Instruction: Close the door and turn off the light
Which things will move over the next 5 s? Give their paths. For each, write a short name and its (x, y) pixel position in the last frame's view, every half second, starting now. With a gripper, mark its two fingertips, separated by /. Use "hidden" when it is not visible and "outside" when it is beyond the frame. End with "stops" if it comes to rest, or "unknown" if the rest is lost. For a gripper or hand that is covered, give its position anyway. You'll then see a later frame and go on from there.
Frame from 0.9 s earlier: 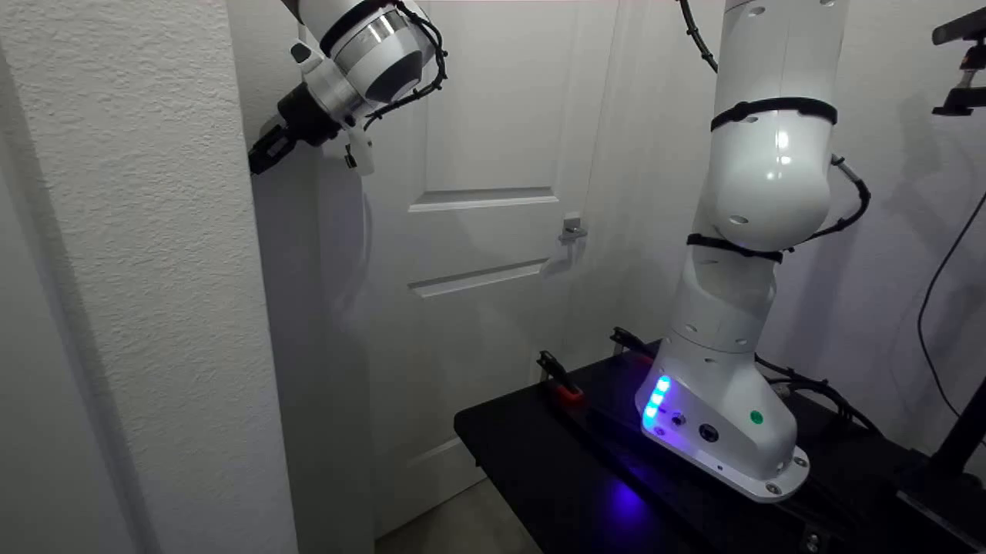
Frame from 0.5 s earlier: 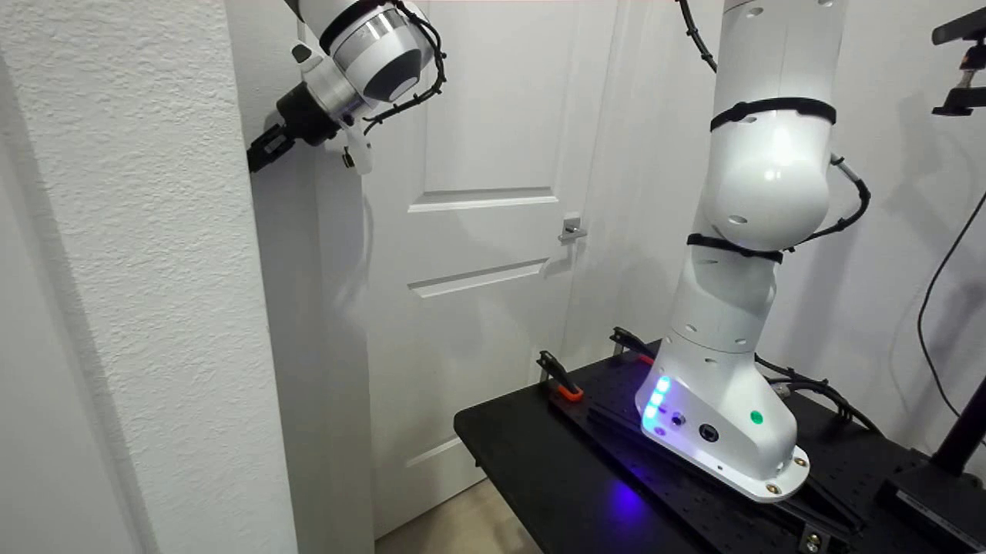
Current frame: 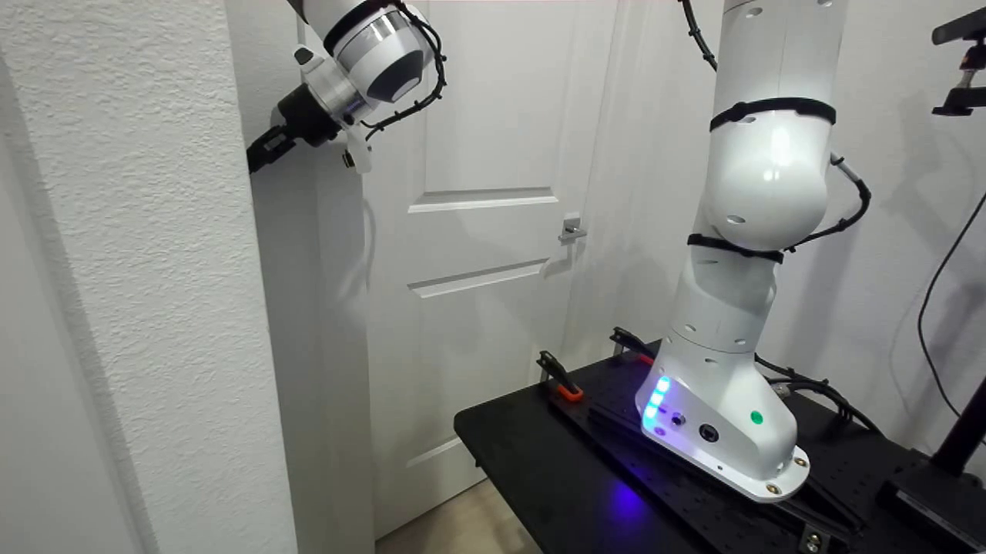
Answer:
gripper: (232, 181)/(231, 181) (244, 191)/(244, 192) (258, 166)/(258, 166) (253, 156)/(253, 156) (237, 164)/(237, 164) (230, 171)/(230, 171) (230, 172)/(230, 172) (266, 219)/(266, 219) (340, 210)/(340, 210) (426, 141)/(434, 133) (526, 94)/(549, 70)

